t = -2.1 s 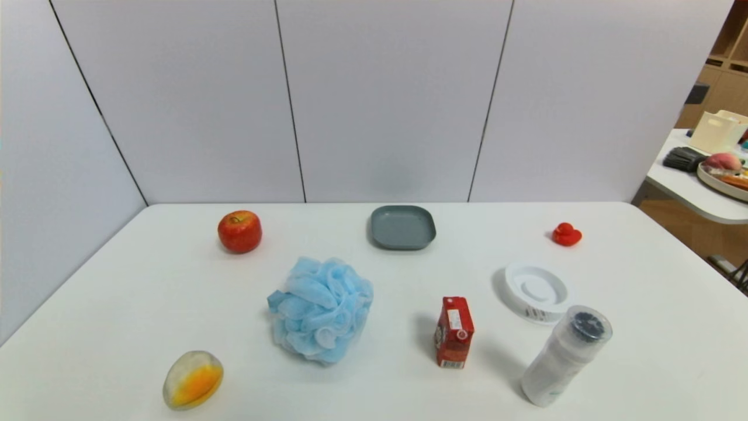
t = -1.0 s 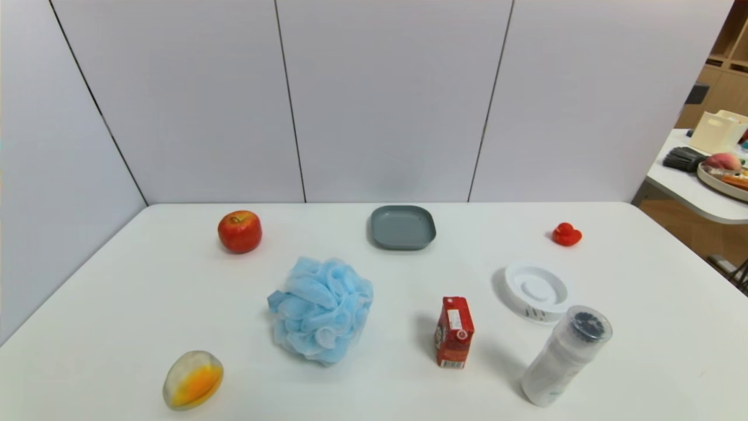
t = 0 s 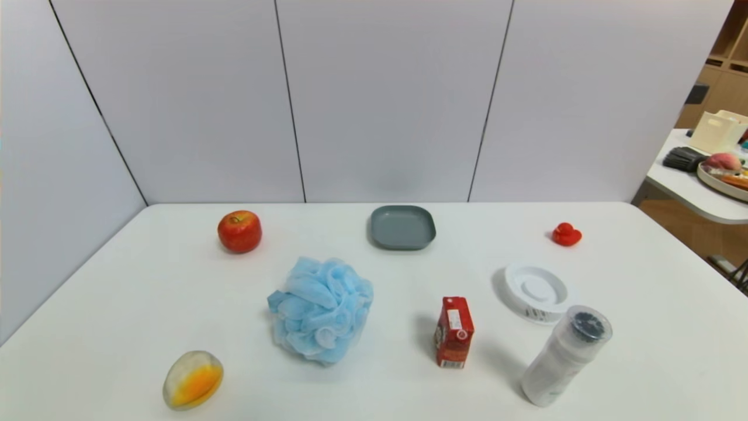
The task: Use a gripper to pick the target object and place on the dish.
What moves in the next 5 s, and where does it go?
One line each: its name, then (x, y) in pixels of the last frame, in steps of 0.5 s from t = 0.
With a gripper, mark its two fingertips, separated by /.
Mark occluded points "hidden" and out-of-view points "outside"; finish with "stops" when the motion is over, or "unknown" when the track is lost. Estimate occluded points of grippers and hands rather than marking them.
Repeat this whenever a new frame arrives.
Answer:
robot's left gripper: outside outside outside (148, 85)/(191, 123) (255, 195)/(291, 239) (292, 263)/(332, 311) (291, 270)/(331, 322) (292, 266)/(332, 319) (311, 271)/(352, 321) (314, 286)/(353, 335) (314, 295)/(351, 342)

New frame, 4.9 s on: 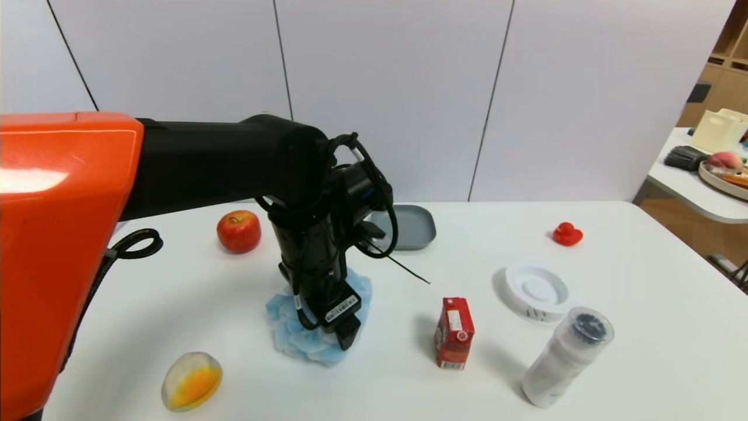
light blue bath pouf: (321, 312) (326, 311) (328, 312) (330, 307) (316, 266) (314, 188) (365, 160) (395, 182) (407, 205) (409, 208) (404, 201)
robot's left gripper: (312, 294)/(350, 342) (324, 295)/(361, 340) (321, 302)/(356, 346) (328, 309)/(346, 330) (313, 278)/(332, 297) (311, 191)/(331, 203) (374, 150)/(392, 159) (399, 193)/(415, 202) (412, 207)/(427, 216) (413, 211)/(427, 220) (409, 202)/(423, 211)

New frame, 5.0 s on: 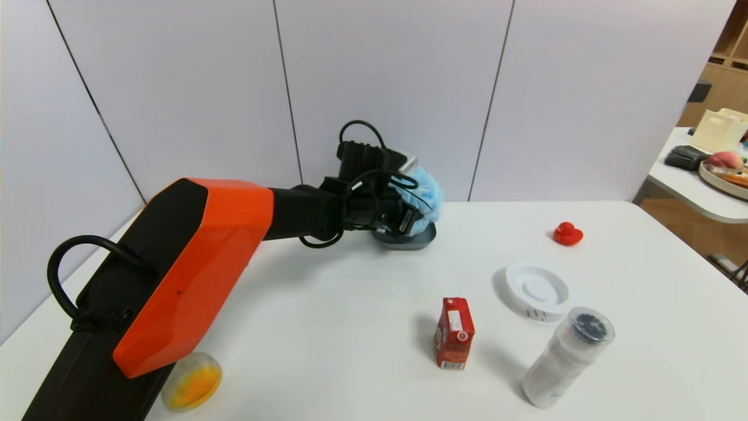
robot's left gripper: (409, 202)/(423, 211) (407, 205)/(422, 214) (407, 206)/(422, 215) (401, 206)/(428, 223) (398, 203)/(430, 223) (392, 195)/(428, 215) (385, 187)/(424, 207) (371, 161)/(414, 179) (311, 108)/(368, 124) outside/(195, 33) outside

